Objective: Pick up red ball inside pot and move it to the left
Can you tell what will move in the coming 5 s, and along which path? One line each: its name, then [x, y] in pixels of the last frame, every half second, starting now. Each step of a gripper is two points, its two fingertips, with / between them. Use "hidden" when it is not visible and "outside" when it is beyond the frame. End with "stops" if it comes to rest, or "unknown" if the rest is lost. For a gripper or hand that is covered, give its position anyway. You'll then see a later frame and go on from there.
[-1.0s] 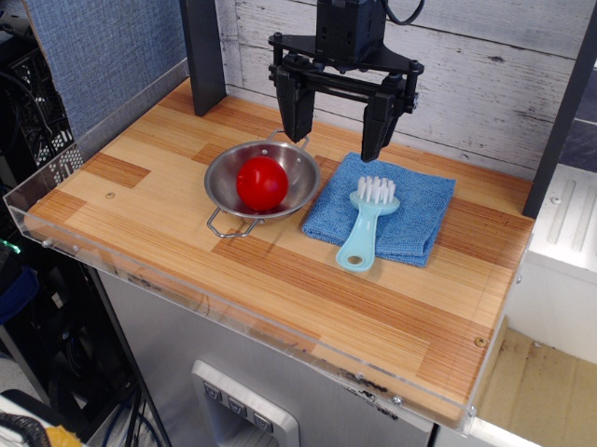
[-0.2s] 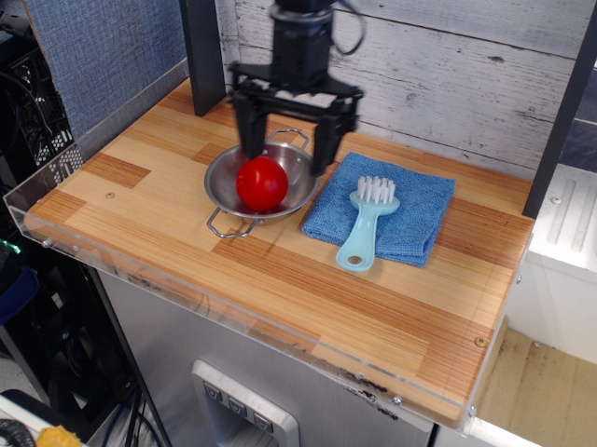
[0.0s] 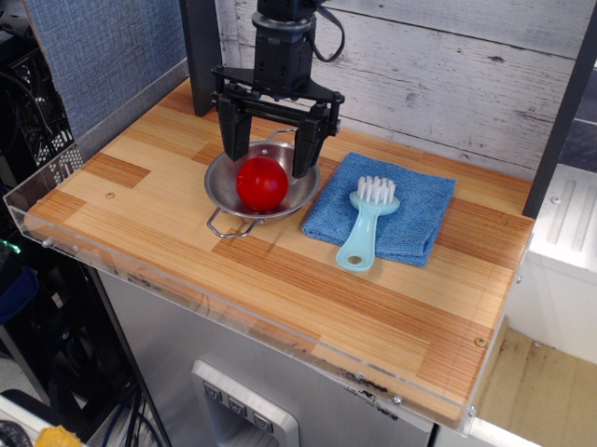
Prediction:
red toy tomato: [262, 183] [267, 184] [270, 186] [255, 163] [241, 140] [175, 136] [140, 142] [141, 152] [146, 170] [149, 170] [154, 164]
black robot gripper: [236, 158]/[300, 176] [238, 169]/[300, 189] [237, 181]/[298, 201] [223, 160]/[283, 177] [210, 139]/[269, 153] [144, 137]/[199, 148] [110, 141]/[160, 153] [112, 139]/[166, 151] [119, 135]/[178, 146] [152, 97]/[218, 109] [201, 114]/[272, 130]

